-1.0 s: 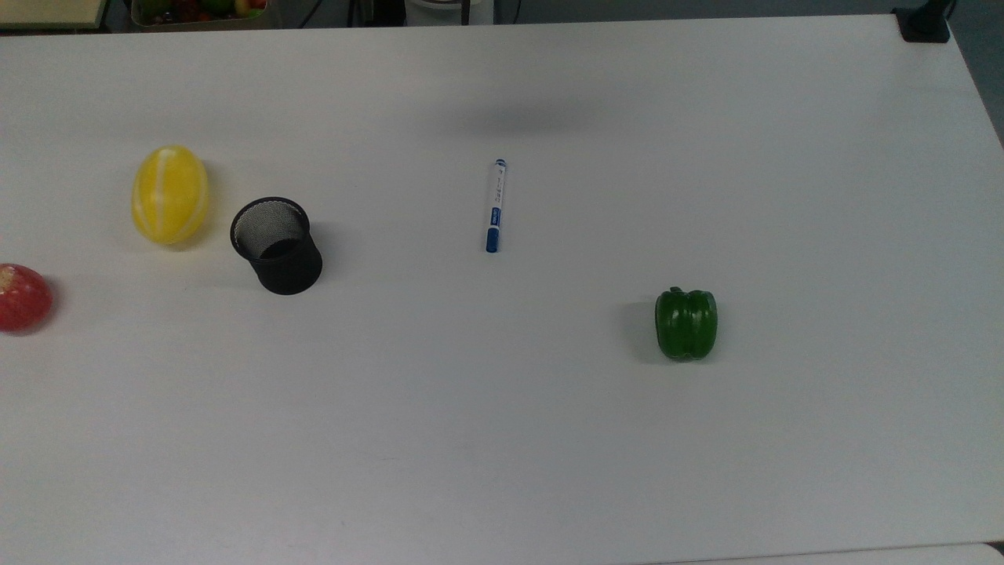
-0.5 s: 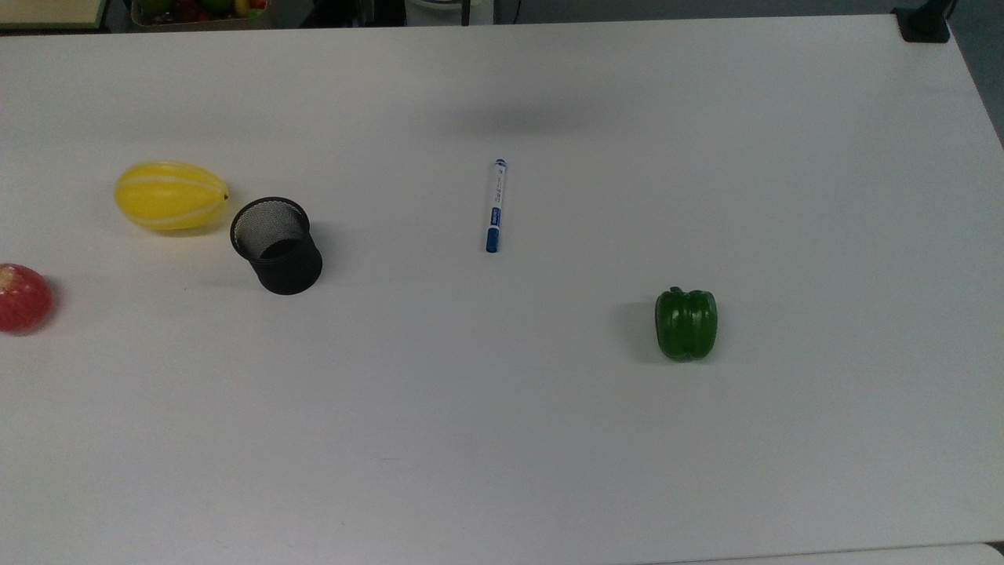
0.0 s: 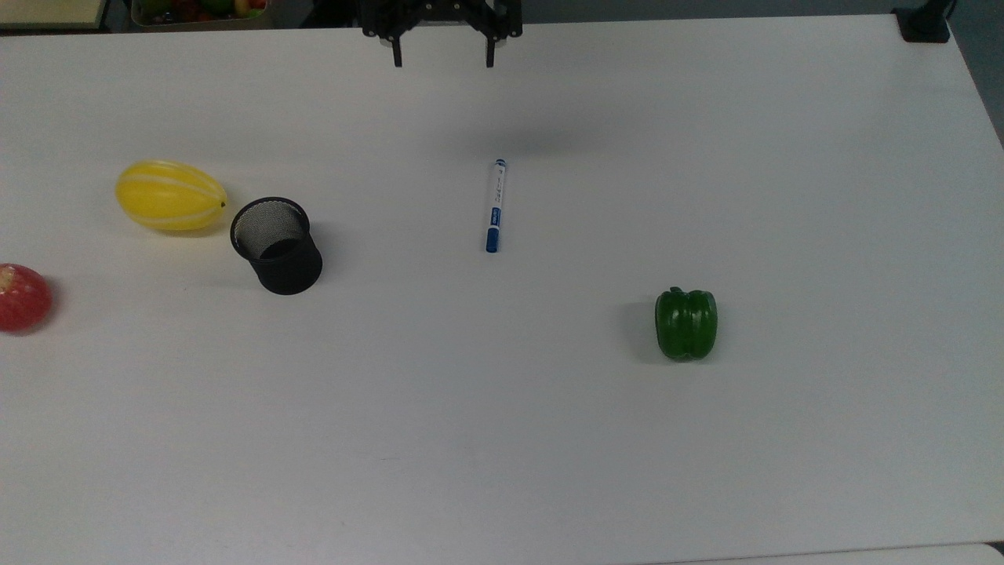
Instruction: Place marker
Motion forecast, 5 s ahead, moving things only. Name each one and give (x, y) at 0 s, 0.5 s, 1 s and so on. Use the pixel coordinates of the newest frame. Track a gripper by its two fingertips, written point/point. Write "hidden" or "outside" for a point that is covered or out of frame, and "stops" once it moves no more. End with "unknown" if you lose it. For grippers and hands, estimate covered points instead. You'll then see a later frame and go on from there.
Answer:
blue and white marker: (496, 206) (496, 206) (496, 206) (496, 206) (496, 206) (490, 206) (486, 204) (490, 198) (497, 171) (499, 98) (437, 93)
gripper: (400, 59)/(483, 59) (426, 121)/(501, 123) (450, 179)/(518, 186) (448, 205)/(511, 211) (454, 222)/(509, 227) (468, 230)/(498, 233) (477, 232)/(490, 234) (485, 231)/(497, 233) (487, 203)/(500, 204) (486, 120)/(501, 121) (434, 114)/(449, 116)

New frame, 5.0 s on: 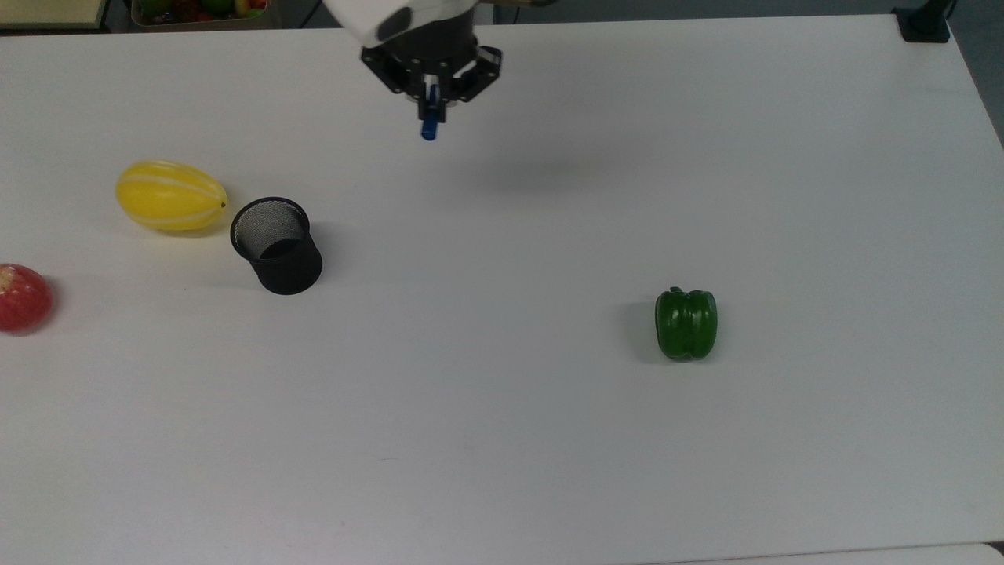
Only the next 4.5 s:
blue and white marker: (435, 93) (335, 97) (266, 133) (243, 171) (251, 205) (257, 233) (262, 240) (274, 248) stops
gripper: (429, 114)/(444, 116) (318, 117)/(333, 120) (248, 157)/(264, 161) (222, 195)/(238, 199) (227, 230)/(242, 234) (233, 257)/(248, 261) (237, 265)/(253, 269) (223, 260)/(269, 270) (227, 253)/(307, 269) (350, 220)/(430, 228)

